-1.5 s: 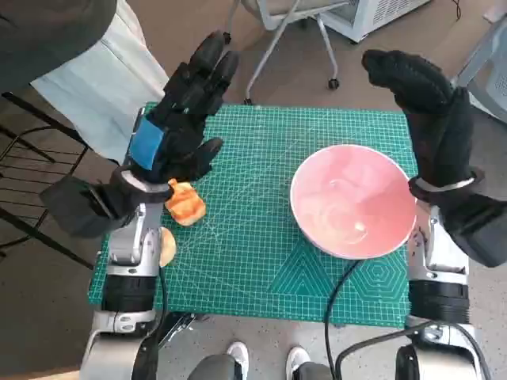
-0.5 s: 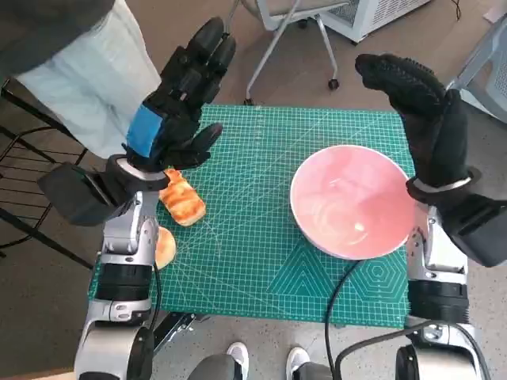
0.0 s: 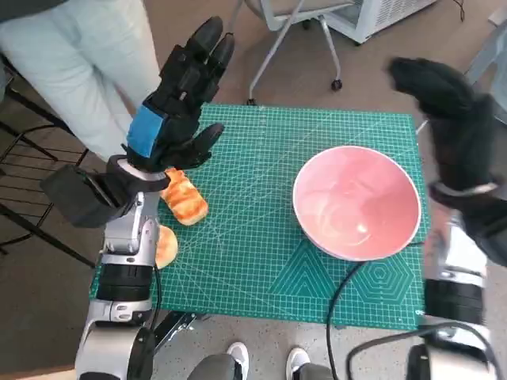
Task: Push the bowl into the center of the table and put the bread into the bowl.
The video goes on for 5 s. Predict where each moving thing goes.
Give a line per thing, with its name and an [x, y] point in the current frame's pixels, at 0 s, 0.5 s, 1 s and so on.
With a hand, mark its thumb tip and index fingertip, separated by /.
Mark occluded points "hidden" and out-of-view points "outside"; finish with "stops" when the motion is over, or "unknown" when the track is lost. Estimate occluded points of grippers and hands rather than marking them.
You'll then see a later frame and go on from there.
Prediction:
pink bowl: [353, 202] [353, 202] [353, 202] [345, 197] [338, 192] [327, 188] [304, 185] [284, 185] stops
left robot hand: [221, 126]/[231, 36] [219, 126]/[228, 36] [216, 127]/[225, 37] [208, 130]/[216, 41] [201, 133]/[208, 44] [193, 136]/[197, 47] [184, 140]/[185, 50] [178, 143]/[177, 54] [177, 143]/[173, 55] [179, 144]/[175, 55] [189, 146]/[186, 54]
right robot hand: [486, 97]/[394, 65] [495, 124]/[434, 102] [502, 151]/[470, 136] [477, 153]/[444, 140] [452, 154]/[417, 144] [428, 152]/[392, 143] [409, 140]/[372, 131] [389, 129]/[352, 122] [396, 120]/[357, 114] [437, 83]/[388, 66] [446, 79]/[353, 51]

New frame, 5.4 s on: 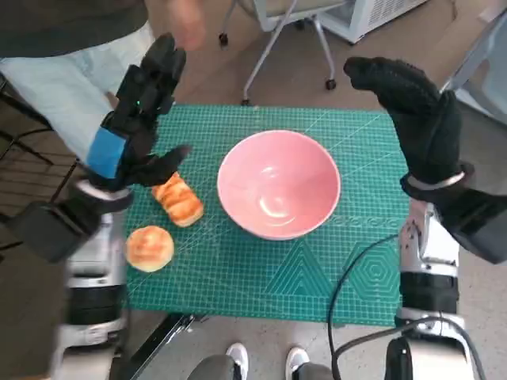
long striped bread: [181, 197] [181, 197] [181, 197] [181, 197] [181, 197] [181, 197] [183, 193] [184, 191] [183, 188] [188, 155] [195, 110]
left robot hand: [188, 149]/[182, 51] [143, 180]/[157, 75] [141, 194]/[171, 114] [139, 207]/[185, 154] [155, 212]/[197, 168] [168, 209]/[207, 165] [171, 203]/[206, 168] [172, 199]/[202, 172] [169, 195]/[197, 170] [169, 163]/[201, 132] [173, 120]/[207, 82]
right robot hand: [449, 93]/[349, 63] [463, 90]/[359, 61] [464, 92]/[361, 63] [464, 94]/[364, 64] [467, 94]/[364, 65] [465, 94]/[363, 66] [466, 95]/[363, 67] [468, 96]/[365, 67] stops
bystander's hand: [179, 41]/[190, 49] [174, 47]/[183, 55] [174, 53]/[181, 62] [173, 59]/[180, 69] [181, 60]/[188, 70] [179, 62]/[185, 72] [177, 62]/[184, 73] [176, 62]/[183, 73] [176, 61]/[183, 72] [176, 59]/[185, 69] [176, 57]/[187, 66]

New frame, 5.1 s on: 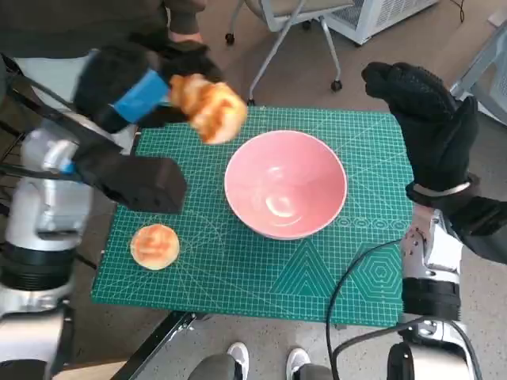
long striped bread: [208, 108] [276, 131] [290, 158] [281, 171] [269, 197] [276, 195] [280, 193] stops
left robot hand: [185, 116]/[220, 80] [255, 135]/[293, 105] [269, 160]/[307, 136] [261, 168]/[303, 139] [240, 175]/[294, 122] [182, 211]/[229, 144] [135, 252]/[180, 172] [112, 291]/[161, 203] [120, 296]/[167, 210] [134, 286]/[174, 210] [136, 276]/[179, 214]
right robot hand: [471, 99]/[369, 69] [481, 104]/[377, 72] [491, 108]/[385, 74] [493, 108]/[386, 74] [492, 107]/[385, 74] [491, 106]/[383, 74] [489, 105]/[380, 74] [484, 104]/[375, 74] [478, 100]/[370, 72] stops
bystander's hand: [177, 57]/[188, 66] [178, 61]/[186, 71] [172, 61]/[179, 72] [174, 60]/[182, 71] [171, 59]/[178, 71] [161, 60]/[168, 72] [149, 65]/[158, 77] [132, 75]/[145, 85] [103, 82]/[121, 92] [85, 82]/[104, 93] [84, 80]/[100, 90]

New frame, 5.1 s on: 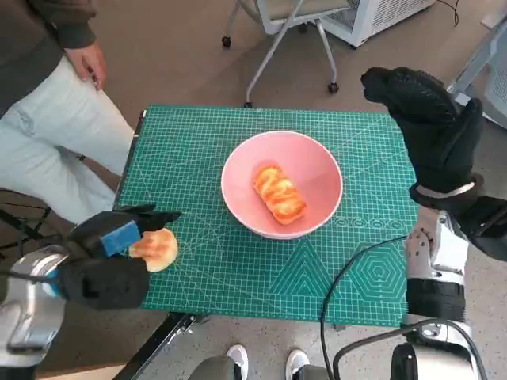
round bread bun: [152, 248] [152, 248] [154, 240] [157, 226] [179, 170] [243, 140] [278, 149] [283, 166] [288, 174] [303, 177] [300, 175]
left robot hand: [136, 274]/[180, 215] [140, 270]/[179, 223] [142, 258]/[180, 221] [144, 241]/[182, 210] [165, 189]/[206, 154] [225, 158]/[266, 121] [264, 164]/[306, 134] [271, 177]/[312, 145] [275, 179]/[316, 129] [277, 163]/[304, 86] [255, 133]/[265, 41]
right robot hand: [475, 101]/[368, 74] [482, 102]/[373, 74] [485, 102]/[376, 74] [484, 103]/[376, 74] [483, 103]/[374, 75] [482, 104]/[373, 78] [488, 106]/[379, 76] [494, 106]/[384, 75] [492, 106]/[383, 75] [486, 106]/[380, 74] [486, 102]/[379, 71]
bystander's hand: [84, 79]/[99, 89] [83, 82]/[96, 92] [91, 76]/[103, 87] [104, 67]/[115, 78] [122, 71]/[130, 82] [138, 72]/[150, 83] [119, 77]/[135, 85] [77, 86]/[85, 92] [28, 87]/[13, 100] outside outside

